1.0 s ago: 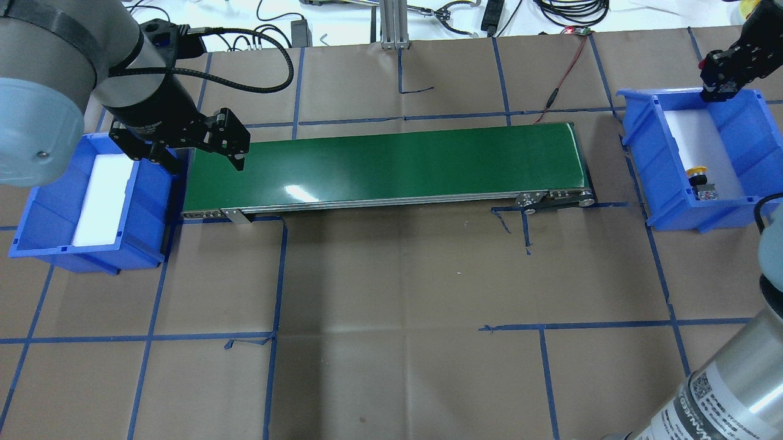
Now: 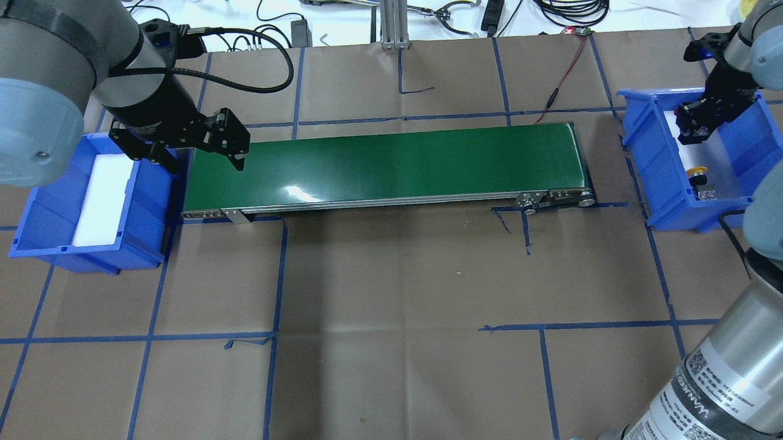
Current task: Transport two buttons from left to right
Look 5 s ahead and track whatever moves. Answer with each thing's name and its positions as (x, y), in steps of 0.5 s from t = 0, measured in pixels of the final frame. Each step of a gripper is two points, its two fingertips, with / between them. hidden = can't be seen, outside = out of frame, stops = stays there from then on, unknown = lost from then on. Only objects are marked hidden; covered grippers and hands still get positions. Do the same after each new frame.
robot's right gripper: (684, 141)/(702, 137) (681, 152)/(699, 148) (675, 148)/(704, 142) (694, 113)/(740, 102) (683, 52)/(738, 40) (613, 66)/(677, 68) (552, 120)/(623, 125) (551, 161)/(623, 167) (563, 156)/(635, 164) stops

